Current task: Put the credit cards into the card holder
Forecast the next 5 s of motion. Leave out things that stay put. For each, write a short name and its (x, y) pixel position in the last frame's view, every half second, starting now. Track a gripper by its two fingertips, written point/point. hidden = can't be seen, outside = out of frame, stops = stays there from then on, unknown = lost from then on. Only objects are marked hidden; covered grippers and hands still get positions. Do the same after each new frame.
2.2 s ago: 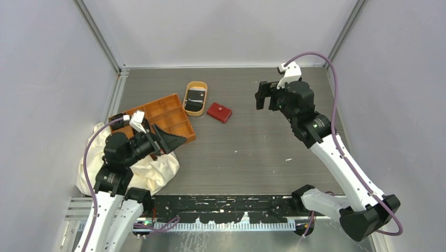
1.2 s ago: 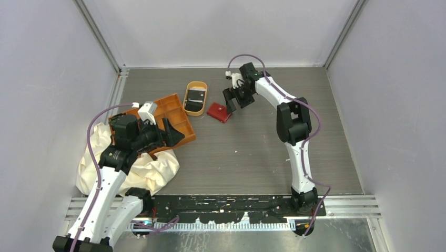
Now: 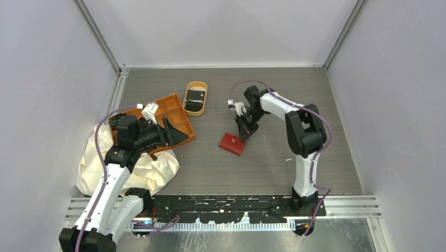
red card holder: (232, 144) (245, 166) (245, 166) (245, 166) (245, 166) (245, 165) (245, 164) (244, 164) (244, 164) (244, 158) (250, 152)
robot's left gripper: (179, 135)/(188, 135) (205, 157)/(213, 162) (214, 162)/(219, 163) (222, 161)/(226, 162) (227, 161)/(232, 162) (225, 159)/(232, 160) (227, 169)/(237, 165) (228, 162)/(241, 155) (230, 162)/(244, 153) (236, 159)/(236, 158) (226, 156)/(226, 156)
robot's right gripper: (241, 141)/(242, 141) (254, 156)/(259, 143) (248, 169)/(242, 157) (246, 164)/(244, 160) (245, 162)/(245, 162) (244, 151)/(244, 151) (242, 148)/(242, 147) (242, 147)/(242, 147) (242, 147)/(243, 146) (247, 143)/(247, 143) (258, 142)/(259, 140)

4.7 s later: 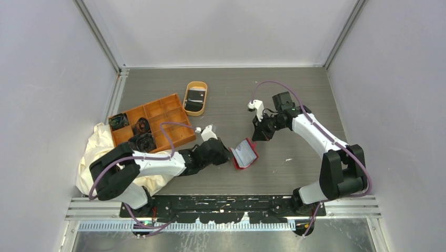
red card holder: (245, 154) (254, 150) (254, 150) (253, 151) (248, 155) stops
robot's left gripper: (232, 154)/(232, 154) (227, 158)/(227, 158) (229, 147)/(238, 148) (229, 153)/(236, 151) (221, 145)/(229, 146) (242, 159)/(244, 160) (235, 161)/(237, 161) stops
robot's right gripper: (253, 139)/(253, 139) (261, 146)/(264, 141) (261, 145)/(262, 143) (255, 149)/(255, 149) (240, 157)/(241, 157) (242, 154)/(243, 154) (253, 144)/(254, 143) (257, 150)/(261, 148) stops

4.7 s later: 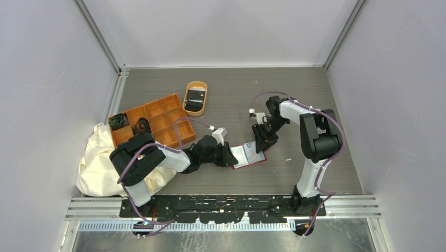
tan oval tray: (195, 98) (195, 98) (195, 98) (195, 98) (195, 98) (195, 98) (195, 98) (195, 98) (195, 98) (195, 99) (205, 109)
robot's left gripper: (236, 161)/(237, 161) (236, 161)/(238, 161) (236, 161)/(238, 161) (237, 161)/(238, 161) (233, 158)/(235, 158) (218, 160)/(221, 160) (200, 141)/(214, 143) (192, 104)/(203, 104) (193, 108)/(205, 108) (198, 109)/(208, 109) (216, 119)/(220, 119)
robot's right gripper: (257, 152)/(262, 151) (257, 146)/(262, 144) (256, 154)/(261, 153) (254, 154)/(258, 154) (240, 151)/(243, 151) (234, 156)/(237, 155) (238, 147)/(243, 131) (245, 132)/(252, 122) (247, 133)/(255, 123) (247, 136)/(255, 128) (247, 136)/(255, 128)

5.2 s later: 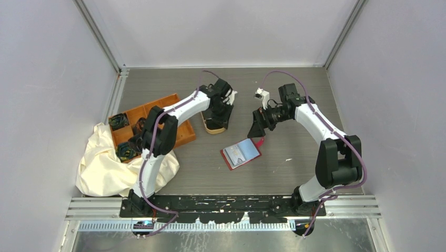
tan oval tray: (214, 117) (214, 133) (214, 133) (215, 133) (215, 133) (215, 133) (217, 132) (221, 130) (223, 129) stops
robot's left gripper: (226, 127)/(227, 128) (217, 147)/(219, 149) (208, 138)/(215, 144) (200, 162)/(204, 161) (203, 160)/(207, 158) (205, 157)/(208, 155) (203, 151)/(207, 149) (205, 146)/(208, 144) (206, 144)/(209, 142) stops
robot's right gripper: (248, 136)/(256, 129) (252, 133)/(260, 126) (243, 136)/(250, 127) (216, 127)/(222, 120) (215, 130)/(222, 122) (214, 130)/(221, 121) (218, 132)/(222, 127) (221, 130)/(225, 129) (219, 129)/(223, 128) (222, 129)/(226, 128) (221, 132)/(228, 130)

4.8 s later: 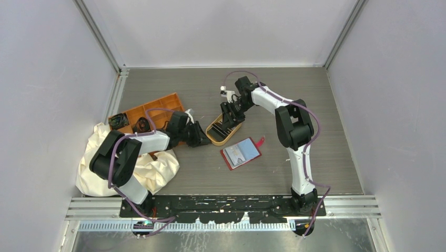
tan oval tray: (224, 128) (224, 128) (224, 127) (224, 127) (224, 127) (224, 127) (224, 127) (224, 127) (224, 127) (223, 128) (213, 120)
black credit card: (224, 127) (224, 127) (226, 125) (228, 122) (230, 123) (232, 124) (225, 126) (221, 129) (219, 137) (205, 157) (204, 159)
robot's left gripper: (208, 143)/(211, 141) (208, 143)/(211, 142) (208, 143)/(211, 142) (208, 144)/(210, 142) (204, 137)/(208, 136) (199, 135)/(205, 134) (215, 129)/(217, 130) (220, 125)/(220, 125) (215, 133)/(215, 133) (202, 154)/(203, 154) (201, 156)/(202, 156)
robot's right gripper: (222, 130)/(228, 128) (223, 133)/(228, 130) (226, 128)/(231, 127) (230, 125)/(230, 125) (237, 115)/(237, 115) (237, 122)/(237, 122) (231, 126)/(231, 126) (227, 130)/(227, 130) (233, 134)/(235, 128) (234, 143)/(235, 142) (220, 132)/(221, 131)

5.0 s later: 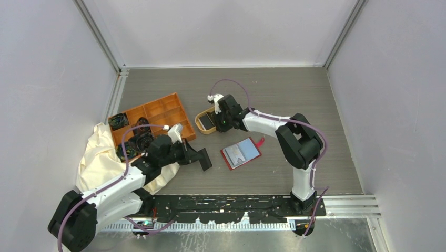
black credit card: (204, 159) (215, 157) (230, 154) (236, 152) (237, 153) (237, 153) (236, 154) (237, 154) stops
robot's left gripper: (202, 156)/(202, 156) (211, 154)/(211, 154) (230, 149)/(230, 149) (234, 149)/(234, 149) (233, 150)/(233, 150) (234, 151)/(234, 151) (232, 151)/(233, 151) (233, 151)/(233, 151) (235, 151)/(235, 151) stops
robot's right gripper: (218, 128)/(219, 128) (241, 120)/(245, 118) (250, 142)/(253, 141) (251, 144)/(254, 142) stops

